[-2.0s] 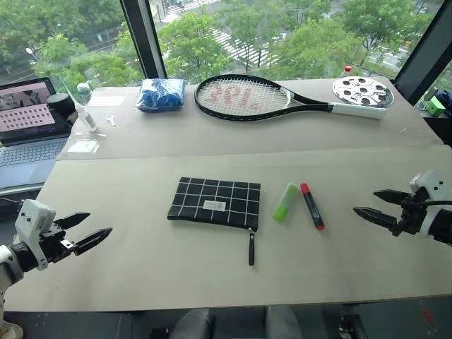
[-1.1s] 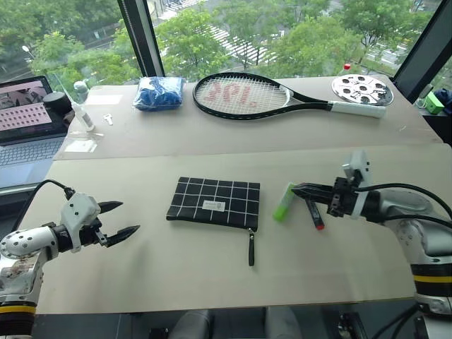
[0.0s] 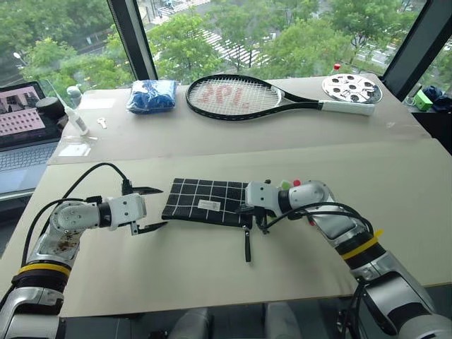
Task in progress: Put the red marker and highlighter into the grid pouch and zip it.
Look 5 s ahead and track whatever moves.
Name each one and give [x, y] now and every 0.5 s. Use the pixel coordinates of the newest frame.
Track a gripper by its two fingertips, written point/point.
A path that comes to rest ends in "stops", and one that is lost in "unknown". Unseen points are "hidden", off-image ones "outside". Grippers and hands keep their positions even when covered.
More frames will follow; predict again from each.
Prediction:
black grid pouch: [210, 203] [212, 202] [213, 201] [212, 200] [205, 182] [206, 150] [208, 157] [206, 156] [205, 156] [205, 155] [197, 160]
left gripper: [163, 191]/[168, 222] [171, 183]/[176, 213] [176, 189]/[178, 210] [176, 200]/[177, 203] [171, 199]/[171, 202] [181, 175]/[182, 179] [181, 183]/[182, 186] stops
right gripper: [237, 208]/[235, 211] [239, 211]/[237, 215] [240, 213]/[238, 215] [240, 213]/[238, 216] [263, 115]/[254, 125] [280, 151]/[263, 168] [258, 138]/[238, 154] [248, 144]/[233, 156] [243, 148]/[234, 155] [237, 150]/[234, 154] [213, 165]/[210, 168]

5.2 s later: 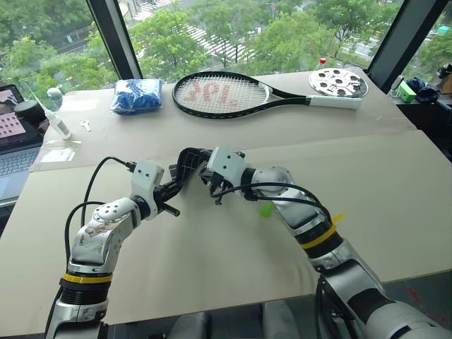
right gripper: [203, 170]/[201, 174] [228, 148]/[225, 155] [231, 146]/[227, 152] [226, 148]/[222, 153] [215, 148]/[212, 152] [207, 151]/[204, 155] [200, 153]/[196, 157] [205, 146]/[202, 151] [199, 156]/[196, 160] [205, 152]/[201, 156] [206, 151]/[202, 155]

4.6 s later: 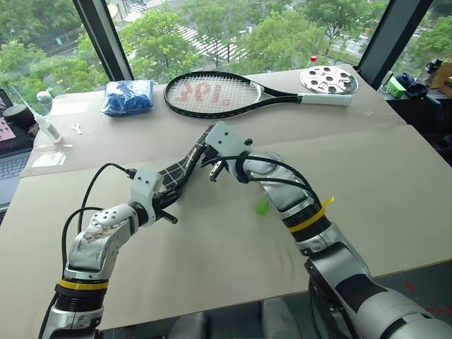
black grid pouch: [190, 159] [190, 159] [189, 158] [193, 161] [198, 164] [201, 163] [212, 170] [218, 177] stops
red marker: hidden hidden hidden [290, 196] [292, 197] [294, 198] [296, 198] [300, 199] [303, 194] [298, 171] [279, 177]
left gripper: [179, 191]/[181, 194] [180, 191]/[181, 194] [180, 193]/[182, 195] [180, 194]/[182, 197] [181, 194]/[182, 197] [182, 194]/[183, 196] [185, 199]/[186, 202] [187, 203]/[188, 207] stops
right gripper: [207, 150]/[203, 155] [205, 151]/[202, 156] [207, 148]/[204, 152] [195, 168]/[192, 171] [207, 171]/[200, 183] [240, 151]/[226, 177] [285, 166]/[268, 186] [307, 185]/[288, 200] [306, 189]/[294, 198] [297, 167]/[291, 176] [276, 173]/[274, 182]

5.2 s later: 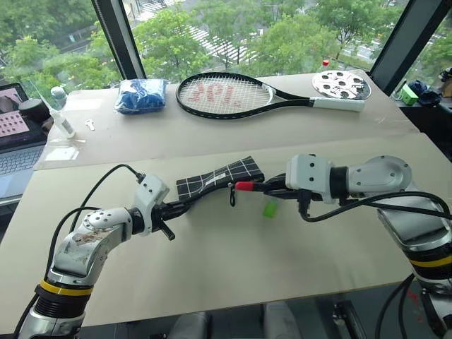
black grid pouch: [220, 178] [219, 177] [214, 177] [208, 176] [203, 175] [204, 177] [203, 173] [206, 173] [215, 181] stops
red marker: [267, 187] [274, 182] [259, 180] [241, 177] [222, 174] [220, 179] [218, 171] [215, 172] [226, 186] [225, 183] [225, 181]
right gripper: [265, 184]/[263, 192] [272, 177]/[270, 186] [260, 175]/[258, 183] [244, 171]/[242, 179] [229, 168]/[227, 176] [231, 172]/[227, 179] [232, 151]/[229, 161] [249, 114]/[240, 150] [277, 147]/[264, 176] [277, 168]/[263, 192] [274, 183]/[260, 202]

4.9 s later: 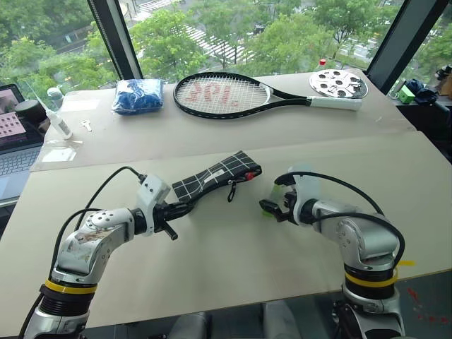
green highlighter: [272, 198] [271, 195] [274, 182] [272, 184] [265, 191] [266, 186] [267, 183] [266, 188] [268, 189] [267, 189] [267, 183]
right gripper: [275, 182]/[259, 202] [273, 187]/[265, 200] [277, 180]/[272, 189] [278, 181]/[273, 193] [272, 185]/[268, 200] [274, 180]/[269, 194] [274, 178]/[269, 192] [272, 182]/[268, 196] [275, 183]/[270, 196] [274, 183]/[269, 196] [274, 178]/[269, 191]

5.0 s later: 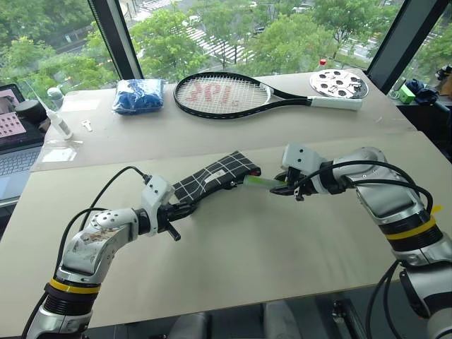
black grid pouch: [215, 177] [209, 176] [206, 176] [206, 176] [209, 180] [208, 180] [204, 177] [213, 182] [215, 189] [220, 186] [220, 156]
green highlighter: [267, 183] [254, 176] [255, 169] [254, 165] [252, 168] [239, 175] [230, 174] [239, 170] [237, 179] [241, 174] [233, 143]
left gripper: [196, 205]/[196, 208] [196, 206]/[196, 209] [196, 206]/[197, 210] [198, 208]/[198, 211] [202, 212]/[203, 216] [205, 216]/[206, 220] [207, 218]/[208, 221] [209, 215]/[210, 219] [211, 218]/[212, 222] [212, 214]/[212, 218] [207, 190]/[207, 195]
right gripper: [274, 178]/[269, 191] [260, 170]/[256, 182] [262, 164]/[258, 174] [262, 161]/[256, 172] [254, 163]/[252, 173] [236, 168]/[236, 180] [232, 167]/[230, 180] [246, 160]/[248, 172] [238, 174]/[236, 187] [243, 151]/[245, 178] [270, 150]/[266, 182]

